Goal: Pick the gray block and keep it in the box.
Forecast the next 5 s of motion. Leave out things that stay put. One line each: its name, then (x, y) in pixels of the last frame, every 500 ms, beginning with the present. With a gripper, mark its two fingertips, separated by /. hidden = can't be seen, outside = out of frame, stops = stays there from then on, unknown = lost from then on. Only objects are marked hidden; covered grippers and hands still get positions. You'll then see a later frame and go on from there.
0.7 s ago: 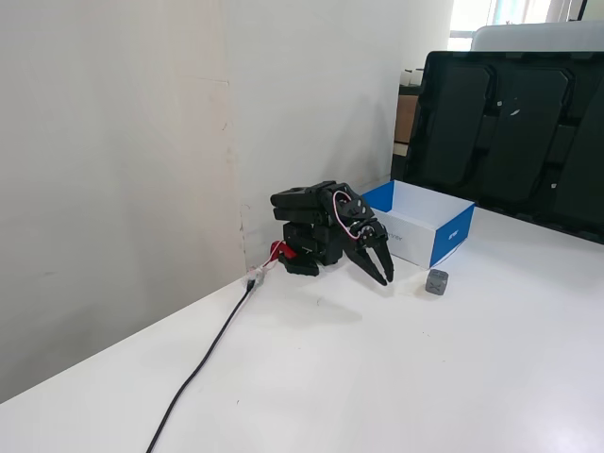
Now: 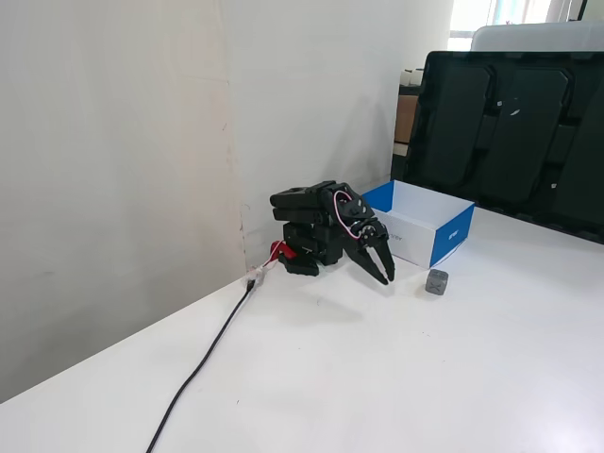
gray block: (436, 282) (436, 282) (436, 282) (436, 282) (433, 267) (428, 243) (410, 228) (399, 221) hidden (398, 220) (398, 220)
black robot gripper: (387, 284)/(393, 280) (390, 278)/(396, 274) (403, 260)/(410, 255) (414, 268)/(439, 264) (420, 264)/(447, 260) (425, 235)/(437, 231) (413, 205)/(427, 195) (423, 221)/(433, 213) (422, 256)/(428, 251) (406, 272)/(411, 267) (399, 277)/(404, 272)

